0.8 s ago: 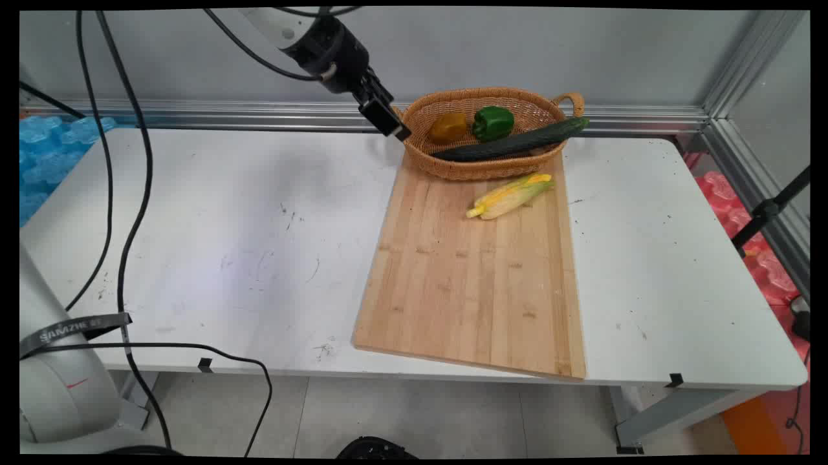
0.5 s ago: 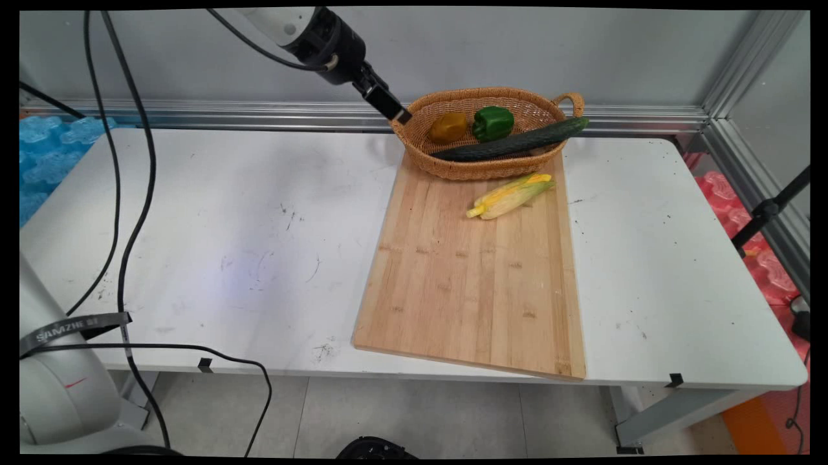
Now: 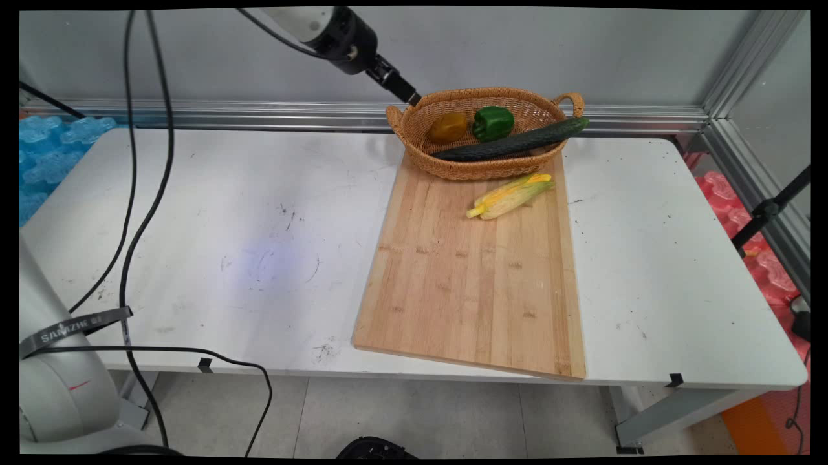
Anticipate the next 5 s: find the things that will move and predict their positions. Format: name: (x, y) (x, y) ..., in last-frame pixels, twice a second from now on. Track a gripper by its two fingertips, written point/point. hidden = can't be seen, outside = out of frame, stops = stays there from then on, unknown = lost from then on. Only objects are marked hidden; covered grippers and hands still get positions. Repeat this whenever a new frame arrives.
yellow-brown potato: (449, 127) (449, 127) (449, 127) (448, 127) (448, 123) (448, 109) (453, 109) (466, 130) (472, 164) (485, 196) (507, 222)
robot gripper: (417, 103)/(411, 99) (441, 103)/(436, 97) (453, 120)/(442, 110) (459, 131)/(445, 119) (458, 131)/(444, 118) (457, 117)/(444, 103) (461, 118)/(449, 102) (471, 140)/(461, 121) (475, 176)/(468, 154) (486, 209)/(481, 186) (508, 235)/(503, 213)

